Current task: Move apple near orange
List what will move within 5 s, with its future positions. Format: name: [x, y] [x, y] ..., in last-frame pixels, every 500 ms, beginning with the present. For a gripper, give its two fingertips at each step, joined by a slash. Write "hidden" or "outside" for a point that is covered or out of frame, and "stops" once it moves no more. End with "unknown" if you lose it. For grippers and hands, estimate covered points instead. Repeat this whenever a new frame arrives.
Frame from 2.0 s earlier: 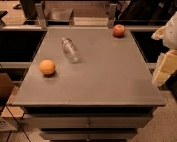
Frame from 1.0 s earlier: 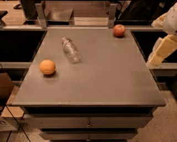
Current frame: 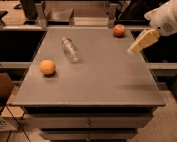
robot gripper: [129, 52]/[145, 16] [122, 42]/[143, 11] [121, 39]/[141, 9] [119, 38]/[139, 11] [113, 36]/[133, 15] [108, 34]/[126, 20] [107, 34]/[123, 23] [107, 35]/[122, 24] [107, 35]/[121, 25] [108, 33]/[120, 26] [112, 32]/[119, 26]

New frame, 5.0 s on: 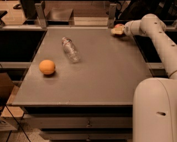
red apple: [119, 30] [120, 28] [115, 25] [111, 22] [108, 23] [99, 28] [89, 35] [86, 37] [82, 37] [75, 40] [69, 47]
robot gripper: [112, 32]/[119, 26] [113, 30]/[120, 25] [109, 27]/[115, 21] [105, 25]/[111, 18] [102, 27]/[108, 19] [93, 34]/[99, 23] [84, 44]/[88, 29] [81, 45]/[85, 30] [78, 46]/[82, 30] [72, 51]/[74, 33] [67, 58]/[66, 40]

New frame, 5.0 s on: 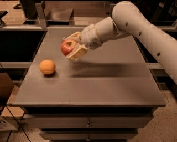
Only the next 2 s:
red apple: [69, 47] [67, 57] [67, 62] [67, 66] [67, 69]
robot gripper: [67, 58]/[66, 40] [66, 67]/[64, 49] [65, 73]/[63, 55] [66, 76]/[63, 58] [66, 80]/[64, 62]

